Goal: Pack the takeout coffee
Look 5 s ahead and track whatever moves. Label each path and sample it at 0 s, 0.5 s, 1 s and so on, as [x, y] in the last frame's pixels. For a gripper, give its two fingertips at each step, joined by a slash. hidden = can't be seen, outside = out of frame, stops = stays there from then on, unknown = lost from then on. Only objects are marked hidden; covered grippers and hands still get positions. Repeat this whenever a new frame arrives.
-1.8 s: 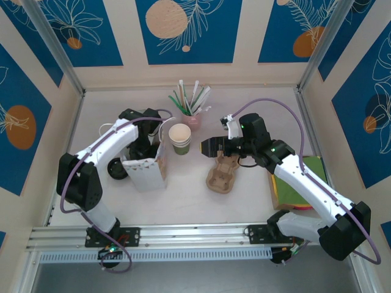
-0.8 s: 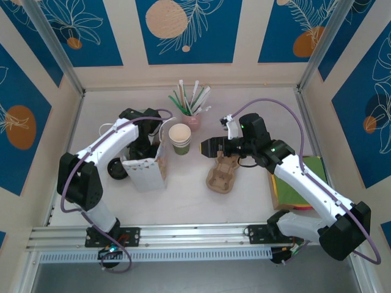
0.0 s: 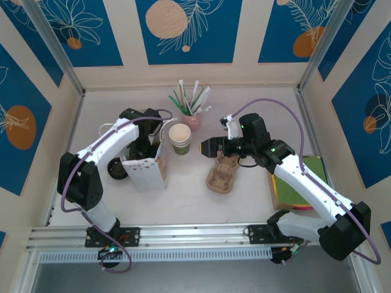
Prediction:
robot's right gripper: [201, 147]/[217, 145] [201, 147]/[217, 145] [201, 147]/[217, 145] [201, 147]/[217, 145] [200, 147]/[216, 145] [200, 147]/[216, 145] [200, 147]/[216, 145] [200, 148]/[216, 145] [200, 148]/[216, 145] [206, 146]/[223, 144] [211, 145]/[229, 144]

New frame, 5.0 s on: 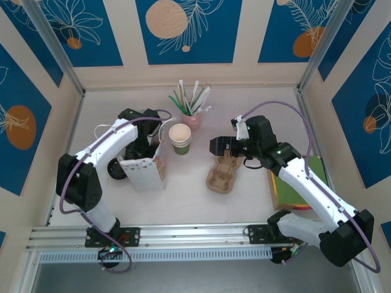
robot's left gripper: [135, 167]/[154, 167] [134, 167]/[154, 167] [133, 166]/[154, 167] [132, 167]/[153, 167] [132, 167]/[153, 167] [132, 167]/[153, 167] [131, 167]/[152, 167] [131, 167]/[152, 167] [130, 161]/[152, 161] [130, 155]/[152, 154] [129, 144]/[151, 142]

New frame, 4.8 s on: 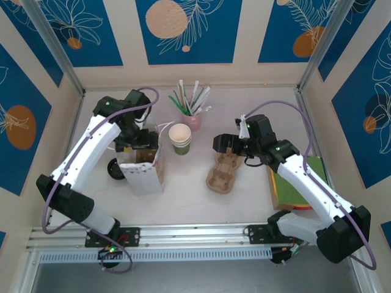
green wrapped straw: [188, 108] hidden hidden hidden hidden hidden hidden [188, 109] [187, 103] [186, 93] [160, 94]
robot's left gripper: [130, 150]/[152, 149] [126, 131]/[149, 128] [114, 119]/[142, 116] [91, 115]/[119, 108] [86, 116]/[115, 110] [87, 117]/[116, 111] [86, 119]/[115, 113] [87, 120]/[116, 114] [89, 120]/[117, 114] [91, 120]/[119, 113] [89, 124]/[116, 116]
robot's right gripper: [216, 143]/[235, 145] [215, 137]/[235, 139] [203, 123]/[222, 120] [175, 111]/[188, 106] [176, 111]/[185, 105] [181, 109]/[183, 108] [184, 105]/[184, 105] [186, 99]/[186, 98] [188, 94]/[188, 94] [192, 81]/[192, 81] [175, 84]/[175, 84]

